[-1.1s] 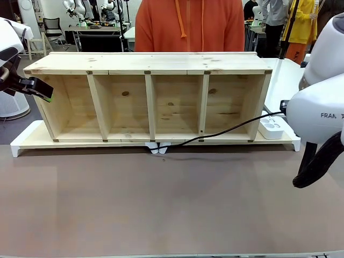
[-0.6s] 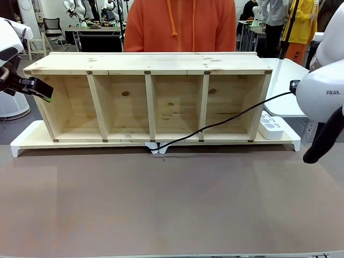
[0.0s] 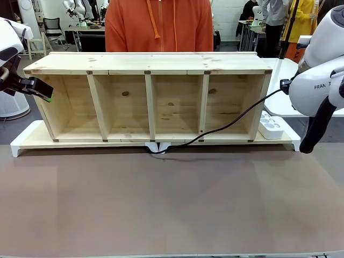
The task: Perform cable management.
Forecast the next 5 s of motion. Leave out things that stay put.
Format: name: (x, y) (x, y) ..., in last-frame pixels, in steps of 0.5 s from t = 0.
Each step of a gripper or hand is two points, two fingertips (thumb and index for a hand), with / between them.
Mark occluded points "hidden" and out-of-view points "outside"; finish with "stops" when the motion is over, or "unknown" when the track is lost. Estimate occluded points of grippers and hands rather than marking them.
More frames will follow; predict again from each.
black power cable with plug: (224, 128) (222, 128) (222, 128) (222, 128) (222, 128) (222, 129) (222, 130) (231, 142) (228, 139) (230, 144) (234, 145)
human hand: outside outside outside (263, 99)/(265, 105) (271, 98)/(272, 103) (276, 95)/(280, 98) (276, 96)/(281, 100) (273, 104)/(277, 111) (285, 110)/(291, 112) (290, 117)/(296, 119) (300, 119)/(306, 122)
robot's right gripper: (298, 98)/(293, 98) (296, 100)/(291, 100) (296, 100)/(291, 100) (296, 100)/(291, 100) (296, 100)/(291, 100) (296, 100)/(291, 100) (303, 102)/(285, 100) (310, 101)/(282, 99) stops

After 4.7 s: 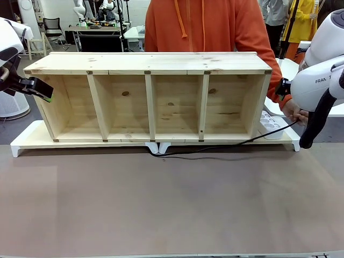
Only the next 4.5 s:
black power cable with plug: (231, 146) (239, 149) (254, 167) (241, 182) (236, 183) (228, 185) (225, 185) stops
human hand: (292, 119)/(298, 122) (310, 121)/(315, 122) (341, 126)/(343, 122) outside (299, 100)/(304, 106) (269, 102)/(273, 107) (264, 109)/(267, 115) (264, 110)/(267, 117) (264, 111)/(268, 117) outside

